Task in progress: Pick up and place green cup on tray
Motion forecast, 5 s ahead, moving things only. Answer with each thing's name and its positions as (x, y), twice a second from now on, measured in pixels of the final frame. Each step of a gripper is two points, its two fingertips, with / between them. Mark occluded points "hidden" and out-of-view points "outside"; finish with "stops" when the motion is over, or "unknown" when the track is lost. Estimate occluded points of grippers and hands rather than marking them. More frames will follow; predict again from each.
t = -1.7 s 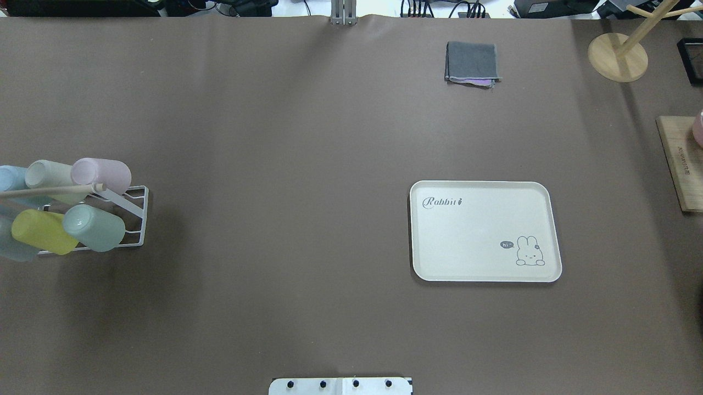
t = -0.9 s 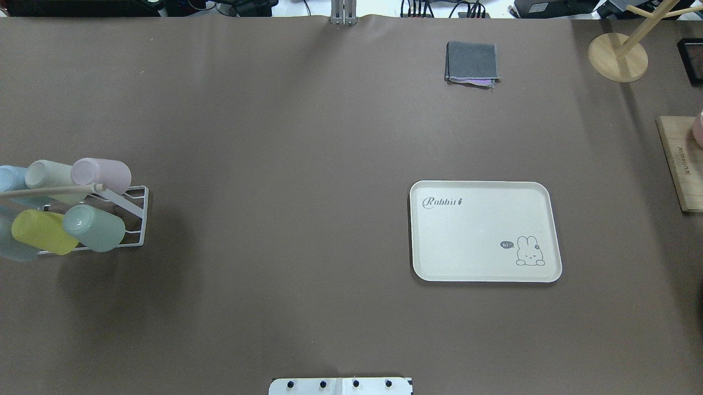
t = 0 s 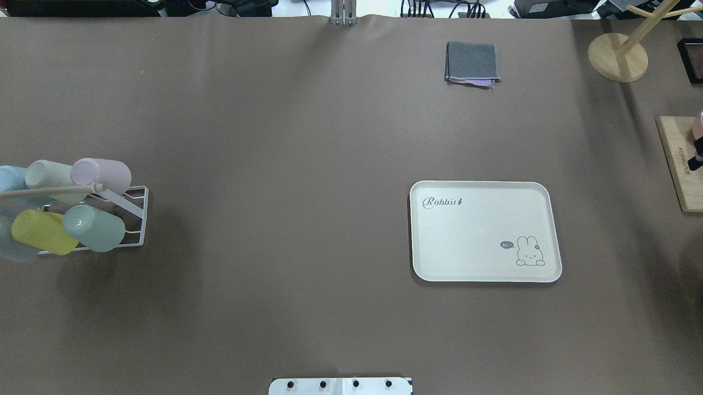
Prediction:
robot's left gripper: outside outside outside outside outside outside/(25, 167) (38, 221)/(92, 205) (85, 275)/(140, 259) (119, 334)/(174, 325) (104, 358)/(165, 361) (107, 350)/(166, 358)
robot's right gripper: (694, 168)/outside (623, 169)/(668, 176) (583, 183)/(626, 186) (558, 195)/(597, 195) (540, 205)/(578, 206) (534, 215)/(566, 216) (540, 224)/(566, 224) (546, 228)/(569, 228) (549, 229)/(567, 229) (548, 229)/(565, 230) (550, 229)/(560, 230)

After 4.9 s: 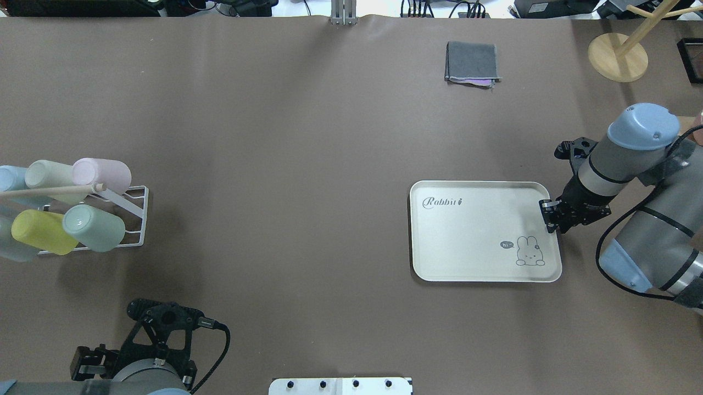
white rabbit tray: (484, 230) (486, 230) (487, 229) (485, 223) (480, 216) (480, 208) (448, 197) (403, 193) (351, 202) (323, 217) (312, 224)
robot's left gripper: (103, 351)/(163, 359) (111, 343)/(168, 352) (105, 333)/(160, 344) (105, 326)/(154, 344) (105, 318)/(147, 345) (107, 297)/(137, 331) (109, 282)/(123, 322) (119, 266)/(112, 308) (138, 262)/(113, 301) (144, 263)/(108, 298) (139, 259)/(101, 293)
robot's right gripper: (549, 229)/(562, 229) (553, 229)/(556, 230) (553, 228)/(555, 228) (554, 220)/(556, 220) (554, 213)/(556, 213) (558, 202)/(560, 203) (535, 192)/(537, 192) (484, 188)/(486, 188) (433, 197)/(435, 197) (401, 212)/(403, 212) (379, 216)/(382, 216)

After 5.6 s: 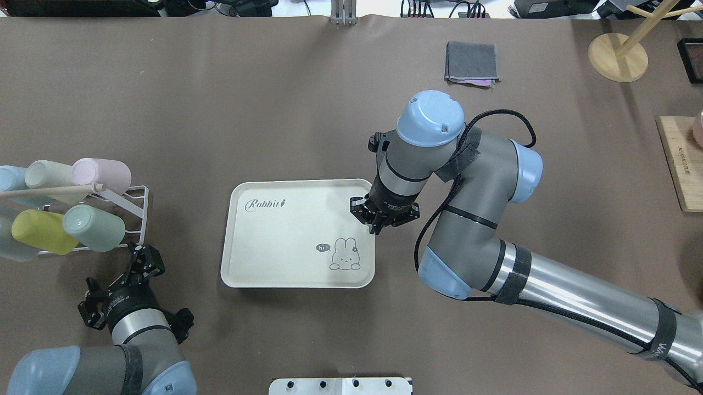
robot's left gripper: (131, 246)/(94, 279) (131, 239)/(93, 270) (126, 232)/(87, 262) (127, 227)/(87, 256) (124, 225)/(85, 252) (123, 222)/(84, 250) (126, 221)/(86, 247) (125, 216)/(84, 242) (123, 213)/(82, 239) (121, 214)/(83, 238) (119, 215)/(90, 233)
robot's right gripper: (375, 228)/(377, 228) (377, 229)/(380, 229) (382, 195)/(418, 201) (462, 150)/(503, 155) (535, 116)/(574, 114) (628, 98)/(666, 88) (699, 124)/outside outside outside outside outside

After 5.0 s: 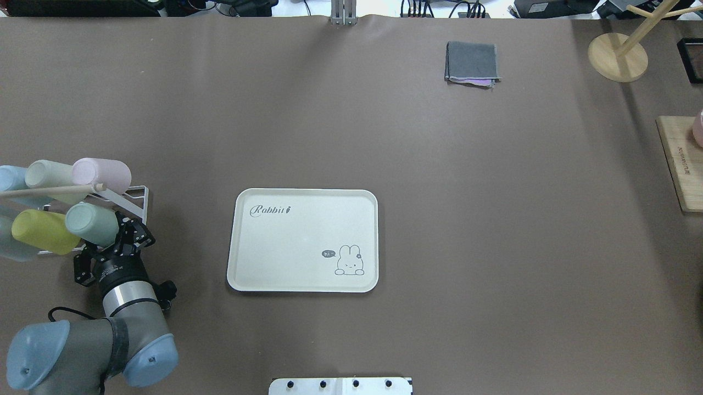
green cup: (96, 225) (93, 221) (85, 217) (67, 211) (57, 208) (46, 205) (75, 205) (113, 206) (153, 213) (171, 220) (191, 227)
robot's left gripper: (119, 215)/(90, 233) (116, 211)/(88, 229) (112, 205)/(84, 225) (97, 202)/(68, 222) (92, 199)/(62, 220) (82, 194)/(53, 217) (104, 192)/(83, 217) (143, 188)/(137, 216) (172, 192)/(182, 221) (182, 201)/(203, 230) (186, 207)/(213, 234)

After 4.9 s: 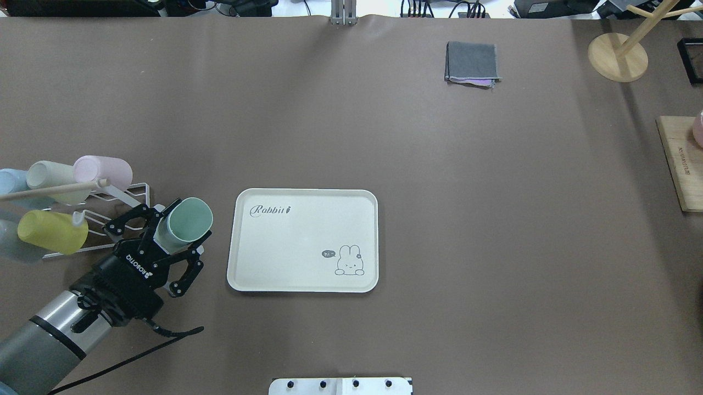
green cup: (183, 225) (215, 234) (248, 238) (275, 228) (291, 225) (300, 226) (302, 224) (304, 220) (307, 219) (309, 221) (310, 227)
robot's left gripper: (182, 203)/(208, 230) (211, 215)/(238, 240) (243, 218)/(269, 240) (273, 208)/(299, 229) (289, 208)/(315, 228) (293, 209)/(319, 229) (294, 205)/(323, 226) (293, 203)/(323, 225) (293, 203)/(323, 226) (298, 207)/(328, 229) (298, 214)/(328, 236)

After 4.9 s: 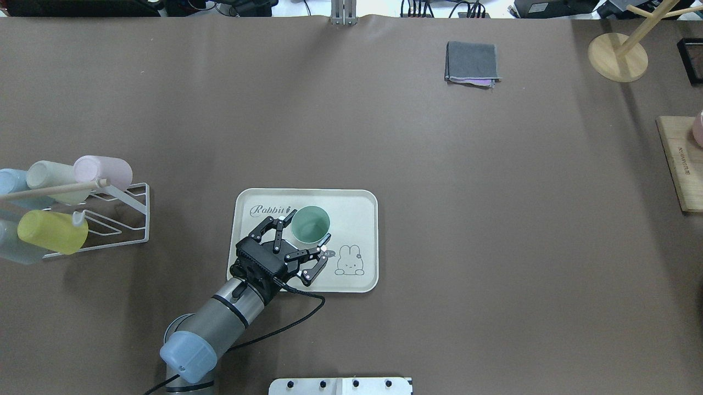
robot's left gripper: (298, 213)/(328, 235) (296, 214)/(327, 236) (294, 205)/(329, 229) (286, 180)/(323, 206) (261, 143)/(298, 170) (222, 87)/(258, 110) (146, 41)/(185, 57) (52, 21)/(95, 28) outside outside outside

